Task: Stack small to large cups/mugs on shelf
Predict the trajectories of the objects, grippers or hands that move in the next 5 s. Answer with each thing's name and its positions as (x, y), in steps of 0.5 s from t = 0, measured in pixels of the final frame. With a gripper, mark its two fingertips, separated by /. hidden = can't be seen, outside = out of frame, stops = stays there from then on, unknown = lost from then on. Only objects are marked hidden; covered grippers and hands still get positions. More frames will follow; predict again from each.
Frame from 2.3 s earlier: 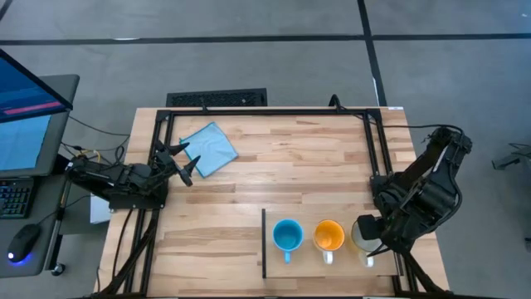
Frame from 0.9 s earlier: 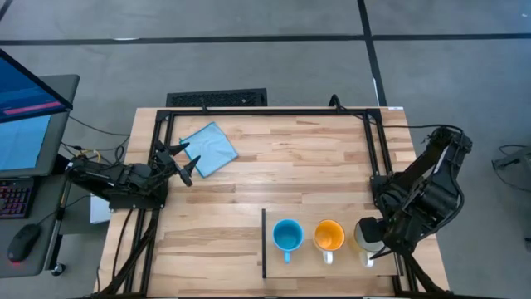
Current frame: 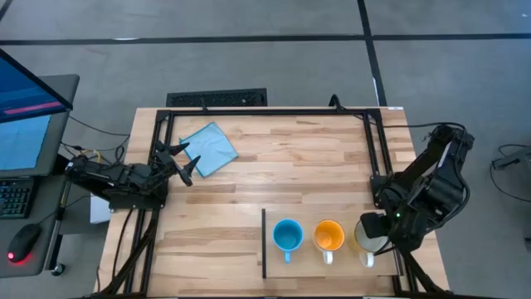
robot's left gripper: (190, 143)/(200, 155) (190, 143)/(200, 155) (190, 143)/(200, 155) (189, 142)/(199, 152) (186, 137)/(196, 146) (179, 128)/(191, 135) (177, 126)/(189, 132) (178, 126)/(191, 133) (178, 125)/(191, 133) (183, 127)/(195, 136) (182, 128)/(195, 136)
robot's right gripper: (377, 232)/(385, 231) (380, 229)/(388, 227) (374, 205)/(380, 203) (379, 117)/(385, 109) (385, 108)/(388, 102) (371, 122)/(371, 116) (383, 113)/(387, 109) (360, 129)/(366, 127) (341, 130)/(348, 129) (326, 113)/(332, 109) (330, 109)/(336, 105)

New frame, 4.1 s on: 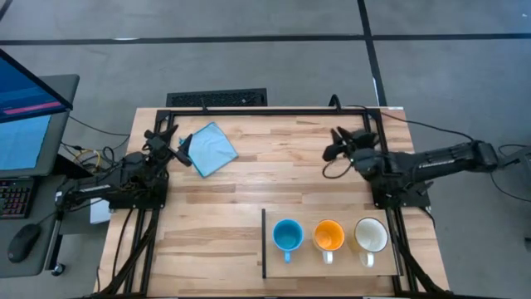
robot's right gripper: (334, 129)/(340, 128) (324, 113)/(330, 109) (333, 110)/(338, 106) (343, 115)/(349, 111) (355, 117)/(360, 113) (355, 122)/(360, 118) (353, 123)/(359, 120) (351, 127)/(357, 123) (349, 131)/(355, 128) stops

